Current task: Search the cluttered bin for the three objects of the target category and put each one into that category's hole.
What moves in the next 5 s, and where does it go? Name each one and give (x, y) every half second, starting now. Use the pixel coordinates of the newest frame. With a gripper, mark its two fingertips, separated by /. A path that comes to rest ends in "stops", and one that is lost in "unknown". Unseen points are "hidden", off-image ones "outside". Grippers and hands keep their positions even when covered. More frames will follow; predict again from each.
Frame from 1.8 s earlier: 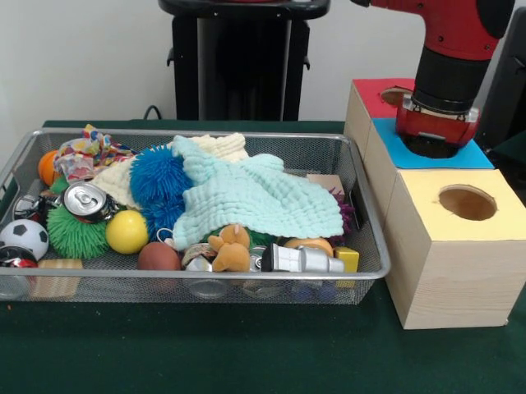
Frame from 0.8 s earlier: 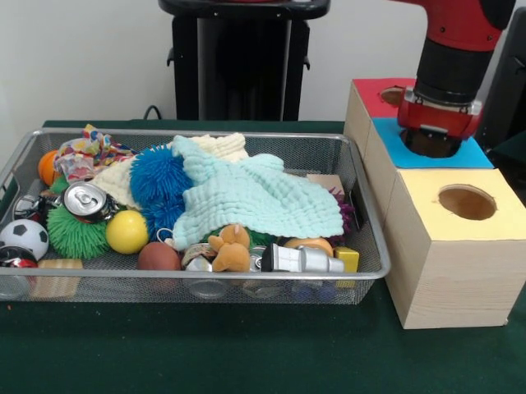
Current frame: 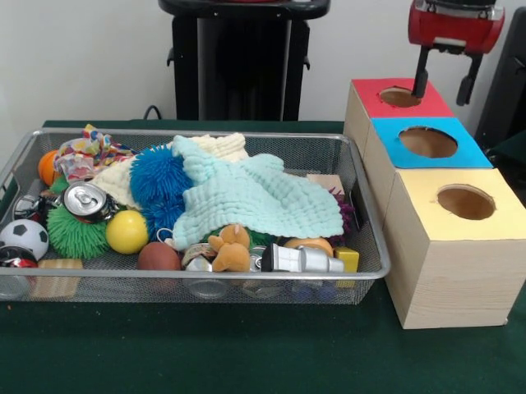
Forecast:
gripper: (451, 105)/(419, 100) (402, 94)/(368, 87) (260, 103)/(230, 94) (242, 136)/(213, 127) (269, 126)/(239, 119) (246, 97)/(217, 91) (191, 106)/(161, 99) (216, 131)/(186, 126) (242, 138)/(212, 134) (251, 147)/(222, 144) (249, 180)/(221, 179)

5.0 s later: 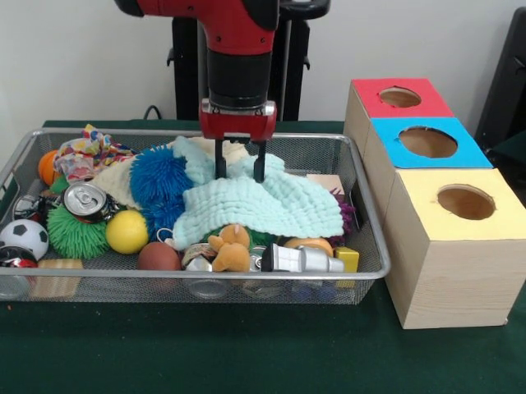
mint green cloth: (250, 198) (251, 197) (248, 197) (226, 193) (189, 184) (137, 168) (106, 167) (80, 153) (49, 124) (44, 149) (69, 211)
blue spiky ball: (161, 176) (162, 176) (160, 176) (151, 179) (140, 186) (148, 186) (153, 182) stops
polka dot cloth: hidden hidden hidden (200, 209) (191, 209) (177, 209) (173, 208) (170, 206) (169, 202) stops
gripper: (250, 182)/(222, 182) (244, 223)/(226, 224) (232, 224)/(232, 224) (213, 201)/(213, 201) (153, 161)/(153, 161) (106, 134)/(106, 134) (79, 127)/(79, 127) (60, 111)/(60, 111) (14, 52)/(14, 52) (11, 85)/(11, 85) (63, 173)/(63, 173)

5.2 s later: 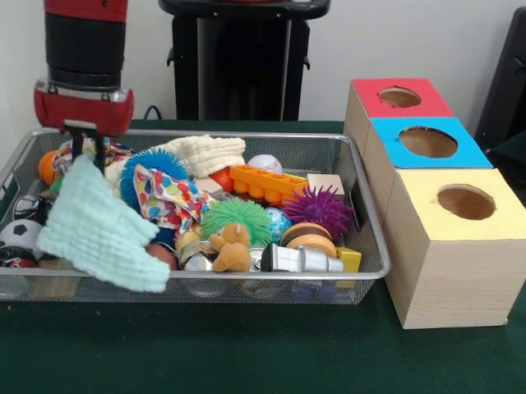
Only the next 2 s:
mint green cloth: (99, 232) (115, 245) stops
gripper: (80, 184)/(79, 184) (123, 199)/(89, 196) (117, 175)/(83, 171) (167, 103)/(135, 93) (164, 107)/(135, 97)

